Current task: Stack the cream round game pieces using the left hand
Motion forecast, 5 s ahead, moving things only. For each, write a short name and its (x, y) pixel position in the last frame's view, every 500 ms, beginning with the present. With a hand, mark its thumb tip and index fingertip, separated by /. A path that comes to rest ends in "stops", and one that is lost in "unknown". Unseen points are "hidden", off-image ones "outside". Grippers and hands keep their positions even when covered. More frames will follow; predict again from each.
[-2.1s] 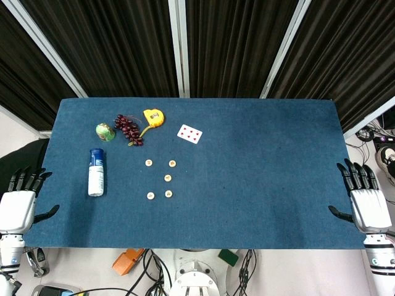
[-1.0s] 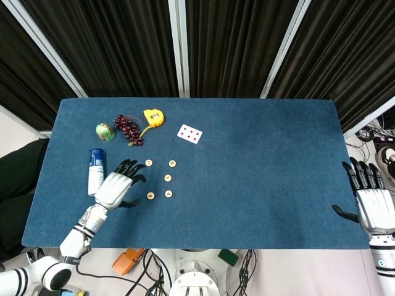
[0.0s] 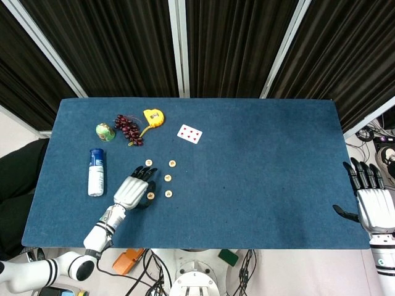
cream round game piece: (151, 195) (150, 195) (159, 183) (167, 177) (167, 177) (167, 177) (167, 177) (167, 178) hidden hidden (167, 178)
left robot hand: (150, 200)/(152, 191) (149, 200)/(151, 191) (157, 188)/(160, 178) (165, 182)/(168, 172) (166, 182)/(169, 172) (166, 182)/(169, 172) (167, 183)/(170, 172) (171, 188)/(175, 175) (171, 200)/(177, 187) (168, 199)/(172, 189) (166, 197)/(171, 188)

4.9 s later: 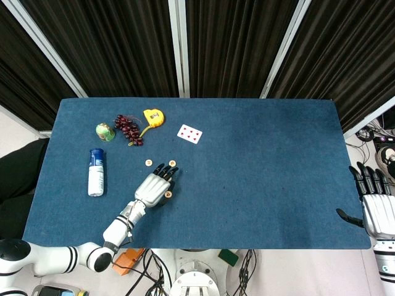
cream round game piece: (168, 194) (169, 183) (168, 176) stops
cream round game piece: (172, 163) (172, 163) (172, 163) (172, 163) (172, 163) (172, 163) (172, 163) (172, 163) (172, 162) (174, 161) (167, 173)
left robot hand: (166, 199)/(170, 190) (167, 188)/(172, 179) (166, 181)/(170, 172) (164, 181)/(167, 171) (165, 181)/(167, 171) (167, 179)/(170, 168) (172, 170)/(175, 158) (171, 168)/(174, 158) (170, 168)/(173, 158) (172, 166)/(175, 156) (166, 178)/(168, 168)

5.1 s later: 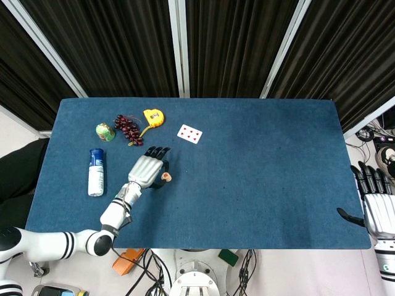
cream round game piece: hidden hidden hidden (149, 163) (149, 163) (149, 163) (152, 161) (168, 176) (165, 176) stops
left robot hand: (164, 181)/(167, 171) (162, 182)/(165, 171) (163, 182)/(166, 171) (156, 169)/(157, 158) (151, 168)/(152, 157) (147, 170)/(149, 158) (151, 166)/(152, 157) (167, 181)/(170, 171) (164, 182)/(166, 171) (163, 182)/(165, 171) (161, 184)/(165, 171)

